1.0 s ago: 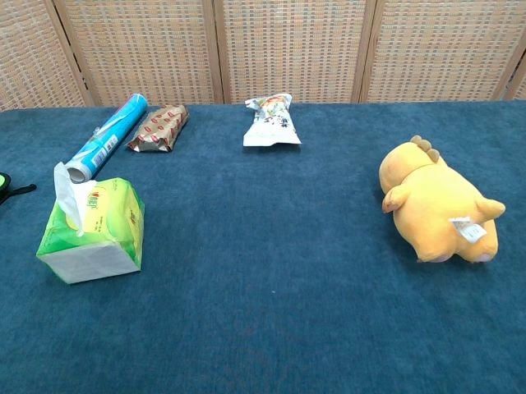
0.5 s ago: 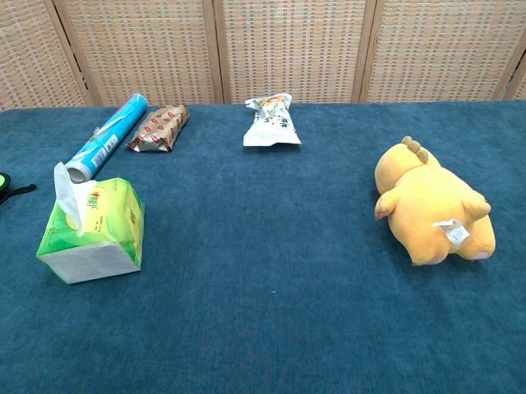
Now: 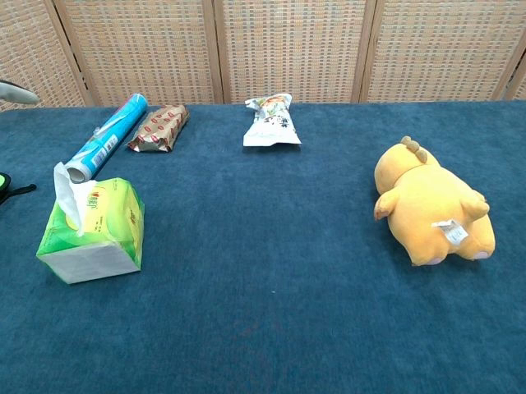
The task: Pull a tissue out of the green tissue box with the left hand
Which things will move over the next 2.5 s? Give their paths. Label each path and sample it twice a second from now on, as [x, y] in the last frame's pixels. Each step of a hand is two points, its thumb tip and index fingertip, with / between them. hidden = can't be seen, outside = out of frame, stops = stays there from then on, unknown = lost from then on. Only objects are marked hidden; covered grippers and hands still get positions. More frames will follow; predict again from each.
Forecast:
white tissue: [73, 198] [74, 196] [79, 189] [84, 164] [108, 68] [226, 145]
silver robot hand: [0, 181]/[38, 100] [55, 212]/[111, 140] [82, 196]/[84, 183] [89, 162]/[85, 151] [116, 49]/[107, 37] [225, 125]/[219, 114]

